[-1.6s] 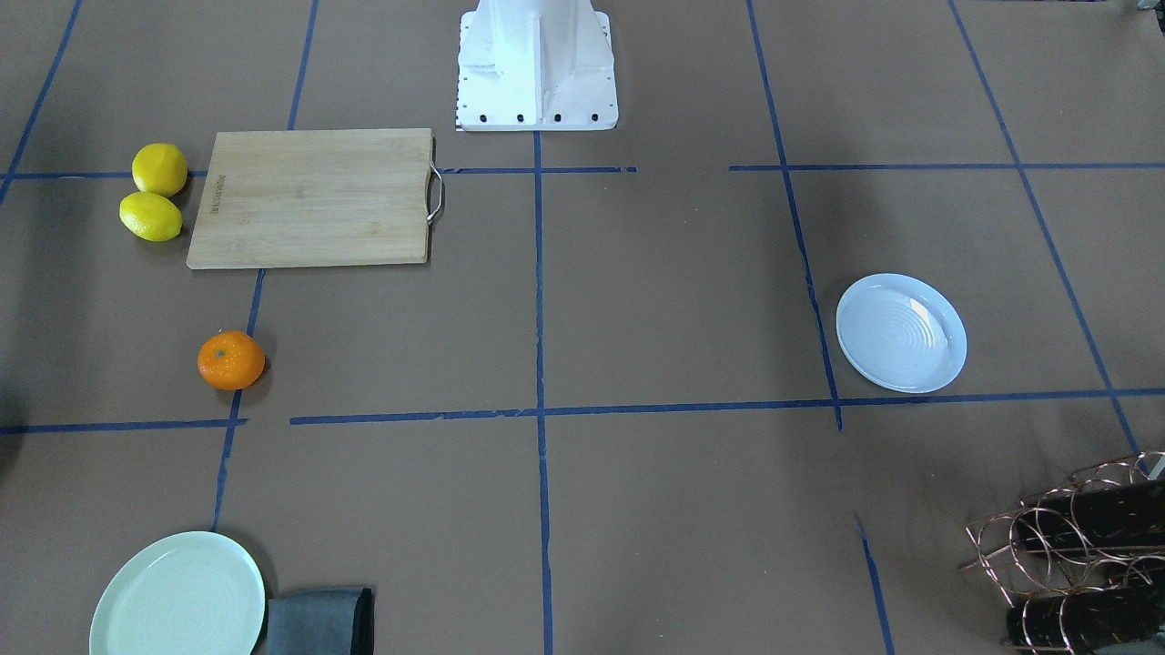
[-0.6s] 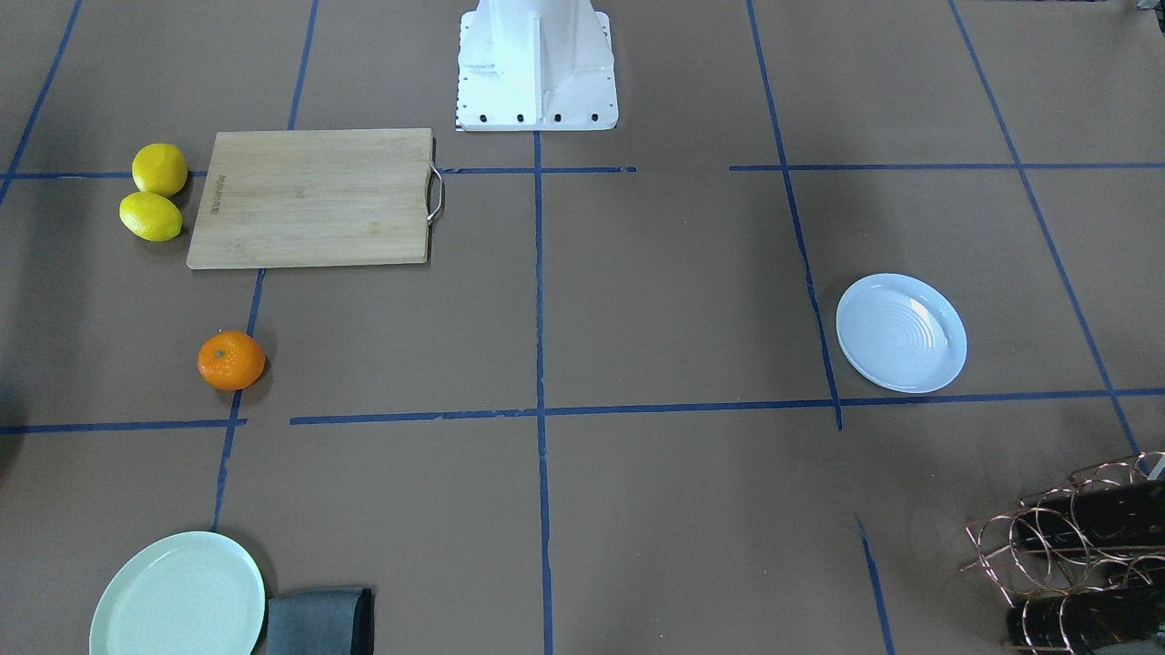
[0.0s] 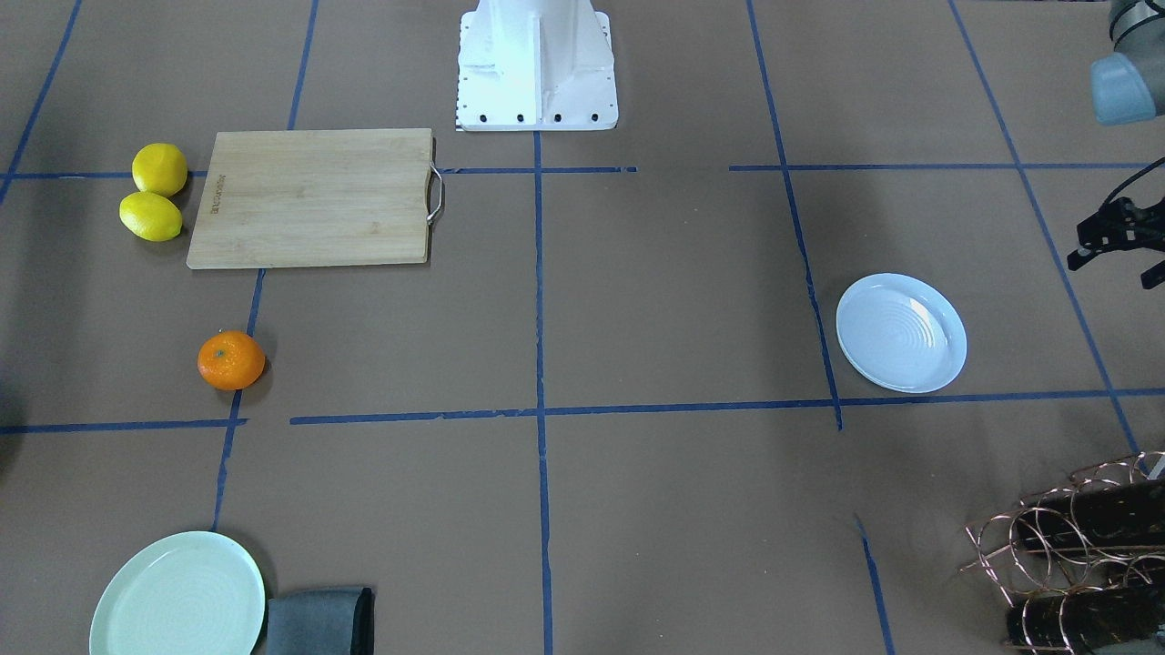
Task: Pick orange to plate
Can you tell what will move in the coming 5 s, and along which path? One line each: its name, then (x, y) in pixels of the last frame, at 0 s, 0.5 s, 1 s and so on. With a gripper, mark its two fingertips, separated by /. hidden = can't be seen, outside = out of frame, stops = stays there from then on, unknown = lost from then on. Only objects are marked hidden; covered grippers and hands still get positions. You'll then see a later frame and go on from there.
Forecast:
pale blue plate: (901, 333) (901, 333) (901, 333) (894, 327) (870, 319) (773, 324) (681, 314) (589, 304) (524, 297) stops
robot's left gripper: (1142, 287)/(1074, 269) (1017, 317)/(960, 310) (980, 328)/(930, 323) (959, 329)/(932, 326) (935, 327)/(930, 326) (839, 328)/(837, 327) (639, 294)/(638, 294) (586, 294)/(585, 294) (588, 297)/(581, 296) (618, 285)/(570, 276) (640, 282)/(585, 271)
robot's right gripper: outside outside outside outside outside outside outside outside outside (118, 287)/(52, 297) (222, 341)/(155, 349)

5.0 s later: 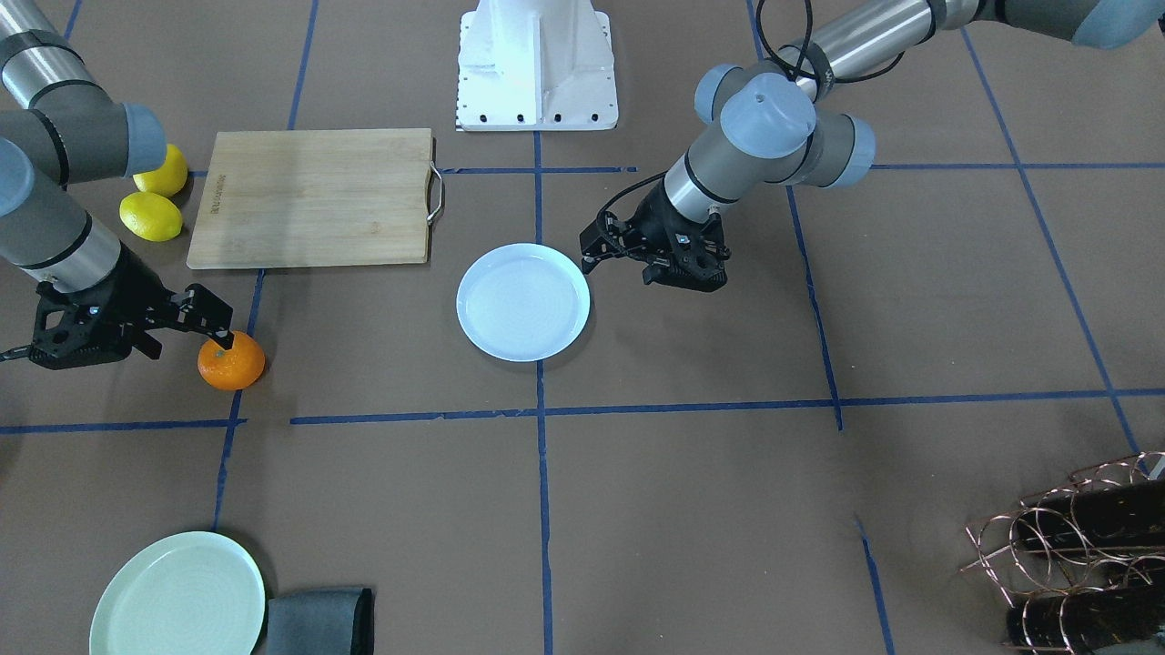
orange: (231, 360) (231, 360) (231, 360) (265, 351) (366, 321) (468, 292) (510, 285) (519, 291) stops
robot's left gripper: (641, 281)/(586, 271) (648, 280)/(592, 270) (649, 280)/(593, 270) (649, 278)/(593, 267) (729, 259)/(672, 240) (864, 264)/(804, 240) (886, 264)/(826, 240) (885, 264)/(825, 239) (885, 264)/(825, 239) (896, 261)/(834, 236) (997, 266)/(929, 240)
robot's right gripper: (226, 343)/(159, 352) (253, 353)/(186, 362) (260, 350)/(195, 359) (266, 352)/(208, 360) (347, 339)/(297, 346) (495, 292)/(447, 297) (541, 281)/(494, 285) (545, 294)/(498, 296) (548, 297)/(497, 299) (546, 274)/(484, 278) (430, 241)/(360, 247)

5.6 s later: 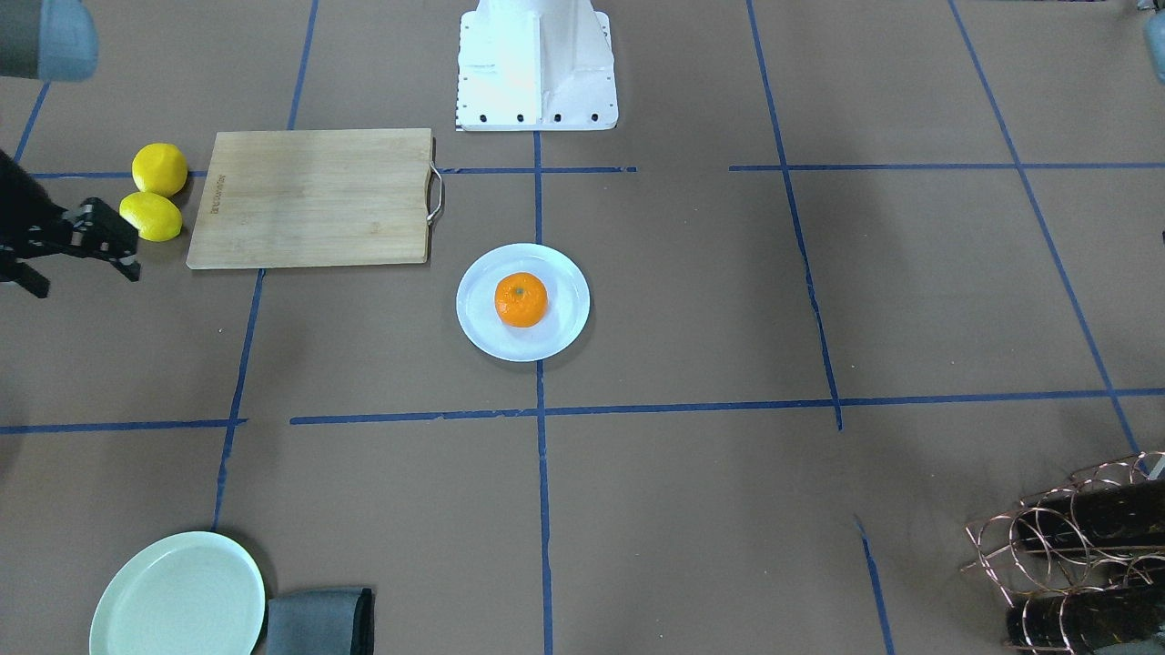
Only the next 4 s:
robot's right gripper: (133, 276)/(48, 291) outside outside outside outside outside outside stops

